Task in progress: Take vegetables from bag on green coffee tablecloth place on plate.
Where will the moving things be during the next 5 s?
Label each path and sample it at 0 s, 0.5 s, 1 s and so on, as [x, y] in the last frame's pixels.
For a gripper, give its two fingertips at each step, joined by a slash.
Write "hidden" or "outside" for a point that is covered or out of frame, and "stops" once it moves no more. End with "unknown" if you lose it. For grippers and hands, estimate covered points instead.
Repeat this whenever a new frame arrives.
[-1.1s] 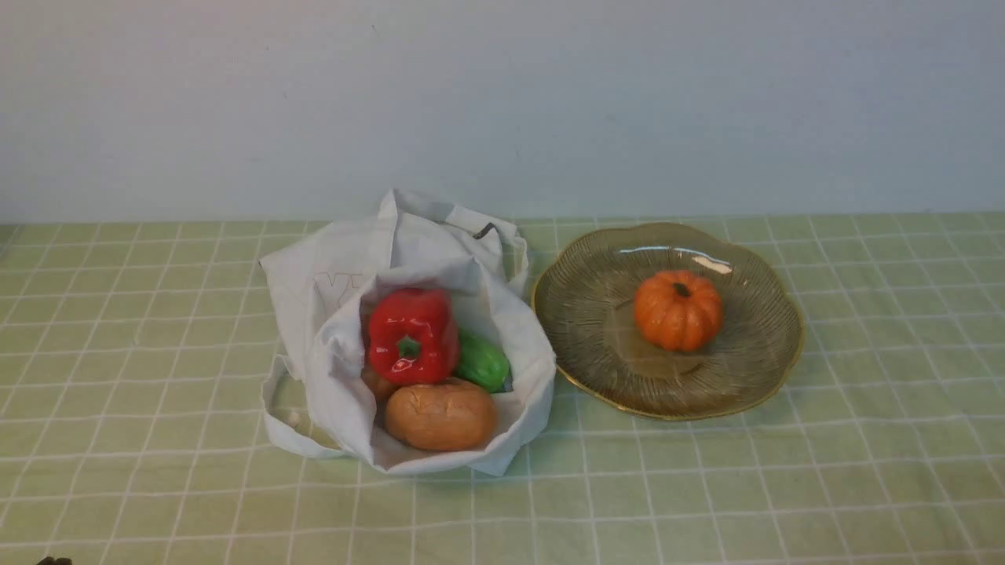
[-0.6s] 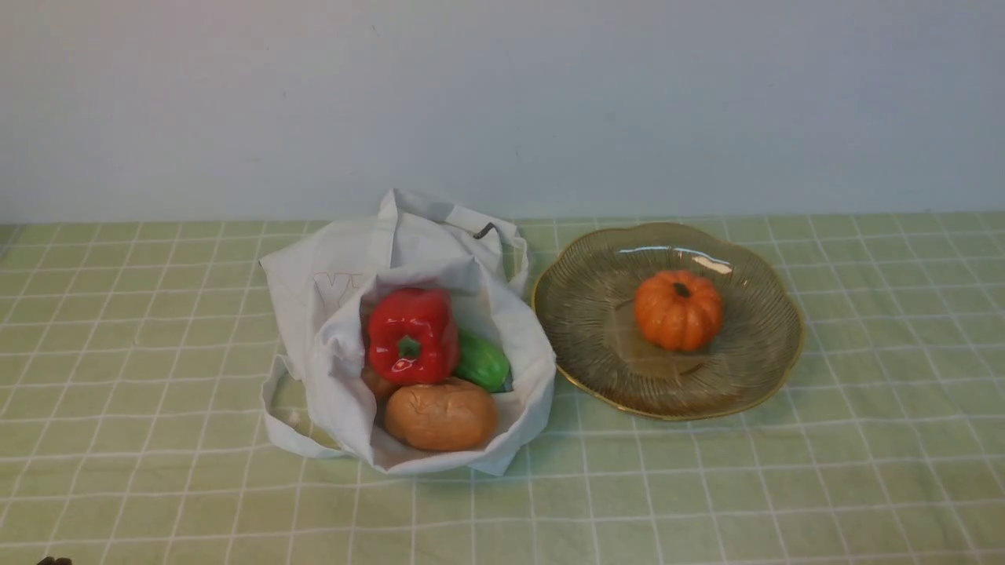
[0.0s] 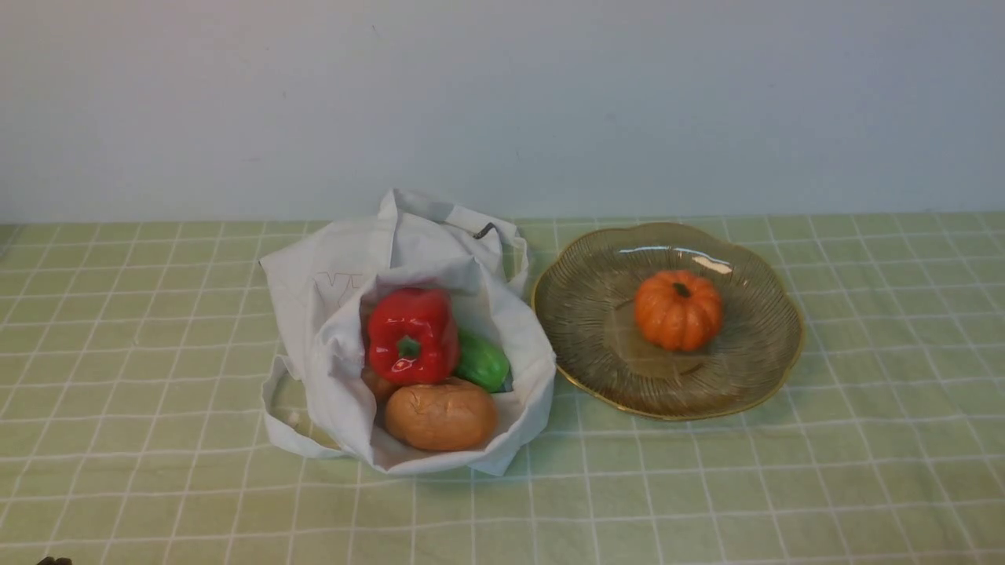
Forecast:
red bell pepper: [411, 334] [411, 334] [411, 334] [411, 334] [411, 334] [412, 335] [425, 278] [536, 263] [620, 318] [625, 344] [641, 352]
robot's left gripper: [85, 556]/[85, 556] [140, 539]/[140, 539] [143, 483]/[143, 483] [227, 540]/[227, 540] [352, 357]/[365, 358] [371, 283]/[448, 295] [373, 281]/[442, 294] [554, 207]/[623, 214] [584, 245]/[655, 254] [603, 149]/[664, 164] [472, 33]/[472, 33]

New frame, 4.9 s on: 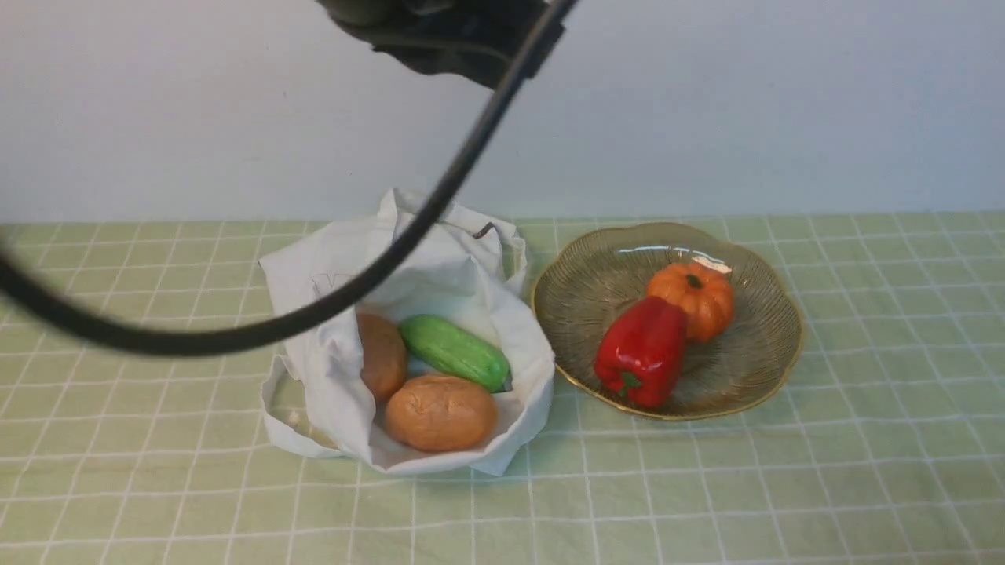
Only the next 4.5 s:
robot's left gripper: [501, 30]/[501, 30] [379, 432]/[379, 432] [376, 445]/[376, 445] [365, 458]/[365, 458] [79, 493]/[79, 493] [69, 554]/[69, 554] stops

